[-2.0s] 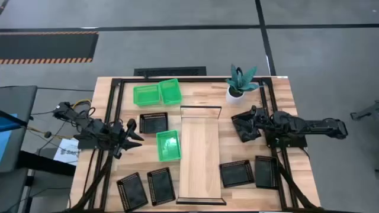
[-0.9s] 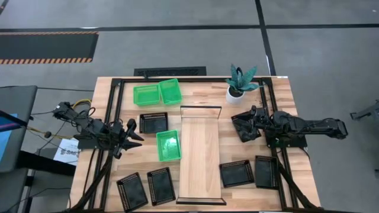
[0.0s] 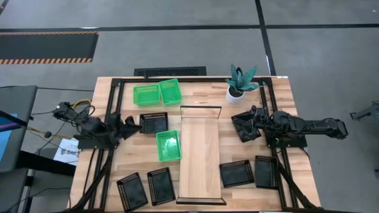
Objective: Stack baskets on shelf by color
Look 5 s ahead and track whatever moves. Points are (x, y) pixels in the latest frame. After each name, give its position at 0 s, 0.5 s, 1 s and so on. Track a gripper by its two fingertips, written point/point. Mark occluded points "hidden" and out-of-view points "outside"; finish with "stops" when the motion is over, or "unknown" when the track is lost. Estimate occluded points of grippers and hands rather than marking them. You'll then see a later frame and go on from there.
black plastic basket: (154, 123) (154, 123) (154, 123) (154, 123) (154, 123) (156, 120) (159, 117) (166, 115) (184, 123) (193, 125) (201, 126)
robot's left gripper: (142, 125)/(140, 127) (149, 115)/(149, 118) (142, 119)/(148, 119) (137, 118)/(146, 118) (139, 121)/(146, 121) (144, 123)/(144, 123) (147, 119)/(147, 119) (157, 114)/(157, 114) (178, 129)/(178, 129) (188, 128)/(188, 128) (188, 124)/(188, 124)

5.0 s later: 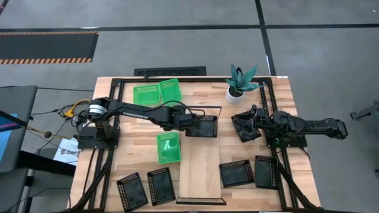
black plastic basket: (132, 192) (132, 192) (132, 192) (132, 192) (132, 192) (132, 192) (138, 184) (156, 154) (186, 147) (198, 152) (200, 152)
robot's left gripper: (188, 124)/(188, 124) (186, 126)/(193, 126) (163, 140)/(169, 144) (132, 165)/(135, 173) (128, 171)/(131, 179) (126, 177)/(127, 179) (120, 183)/(120, 183) (147, 149)/(147, 149) (174, 152)/(174, 152) (184, 157)/(184, 157) (186, 155)/(186, 155)

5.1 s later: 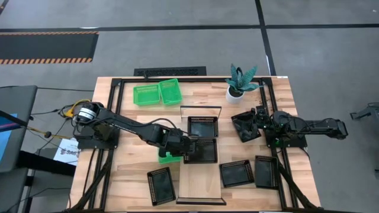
green plastic basket: (169, 148) (169, 148) (169, 148) (169, 148) (169, 148) (168, 147) (166, 146) (164, 142) (174, 141) (184, 141) (191, 162)
robot's left gripper: (187, 154)/(187, 154) (188, 154)/(189, 154) (187, 151)/(191, 151) (170, 144)/(175, 146) (165, 128)/(167, 133) (165, 131)/(166, 137) (162, 134)/(162, 136) (153, 129)/(153, 129) (155, 128)/(155, 128) (172, 150)/(172, 150) (178, 173)/(178, 173)

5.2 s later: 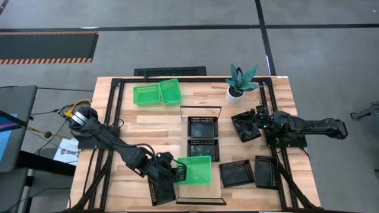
green plastic basket: (194, 170) (194, 173) (195, 174) (197, 175) (200, 178) stops
black plastic basket: (161, 186) (161, 186) (161, 186) (161, 186) (161, 186) (161, 186) (161, 186) (161, 186) (161, 186) (160, 184) (158, 171)
robot's left gripper: (180, 180)/(180, 180) (180, 181)/(180, 181) (181, 179)/(181, 179) (182, 185)/(182, 185) (188, 188)/(188, 188) (185, 184)/(187, 185) (181, 180)/(188, 180) (155, 160)/(159, 167) (157, 165)/(158, 172) (152, 166)/(153, 172) (143, 163)/(143, 163)

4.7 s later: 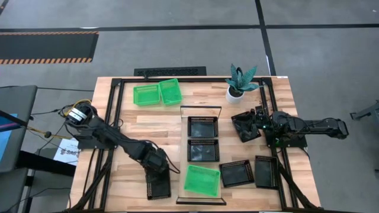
black plastic basket: (158, 182) (158, 163) (171, 123) (193, 116) (202, 120) (207, 122) (207, 124) stops
robot's left gripper: (153, 166)/(153, 168) (141, 160)/(141, 160) (159, 126)/(159, 126) (183, 124)/(183, 124) (187, 128)/(187, 128) (192, 130)/(192, 130) (192, 130)/(192, 130) (190, 129)/(191, 129) (191, 128)/(195, 128) (191, 126)/(194, 127) (193, 125)/(194, 126)

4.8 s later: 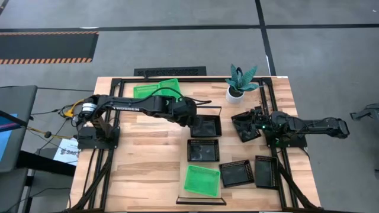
black plastic basket: (246, 127) (246, 127) (246, 127) (246, 127) (246, 127) (246, 127) (246, 127) (246, 127) (247, 121) (248, 126) (237, 133)
robot's left gripper: (194, 123)/(197, 124) (189, 129)/(189, 129) (193, 122)/(193, 122) (195, 127)/(195, 127) (195, 126)/(196, 126) (196, 127)/(201, 131) (196, 127)/(201, 131) (199, 127)/(204, 131) (209, 119)/(214, 122) (213, 116)/(217, 118) (213, 118)/(217, 120)
robot's right gripper: (234, 122)/(234, 118) (234, 122)/(234, 118) (233, 123)/(234, 118) (234, 121)/(237, 117) (250, 119)/(255, 116) (251, 121)/(257, 118) (252, 122)/(253, 121) (251, 118)/(251, 118) (253, 113)/(253, 113) (252, 117)/(252, 117) (241, 125)/(241, 125)

